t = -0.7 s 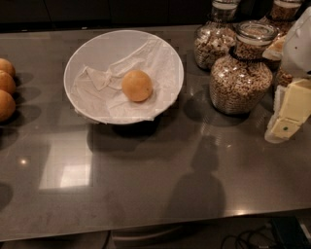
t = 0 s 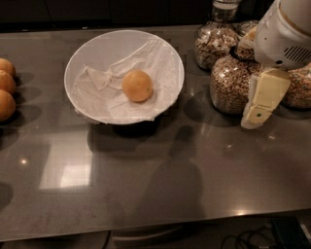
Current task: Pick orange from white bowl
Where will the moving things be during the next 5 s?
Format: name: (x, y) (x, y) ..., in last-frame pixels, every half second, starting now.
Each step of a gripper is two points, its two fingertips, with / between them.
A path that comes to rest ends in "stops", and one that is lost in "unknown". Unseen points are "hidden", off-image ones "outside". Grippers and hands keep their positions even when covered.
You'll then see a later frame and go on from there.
robot gripper: (249, 126)/(240, 45) (231, 117)/(223, 38) (214, 108)/(205, 32) (178, 97)/(171, 26) (164, 92)/(156, 25) (158, 91)/(149, 27) (150, 93)/(143, 36) (142, 94)/(137, 44) (140, 97)/(136, 50) (140, 101)/(136, 55) (139, 105)/(135, 62)

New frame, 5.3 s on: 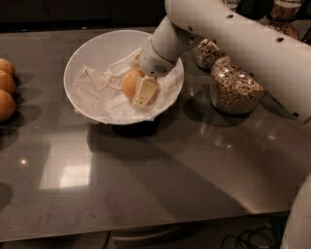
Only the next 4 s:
orange: (137, 86) (137, 86) (137, 86) (136, 86) (136, 86) (132, 84) (134, 78) (138, 71) (143, 64)
robot gripper: (137, 107)/(131, 66) (134, 106)/(130, 69) (132, 103)/(129, 73) (132, 103)/(129, 74) (132, 103)/(129, 74) (128, 101)/(123, 70) (130, 96)/(122, 64) (135, 91)/(125, 56) (139, 86)/(128, 49)

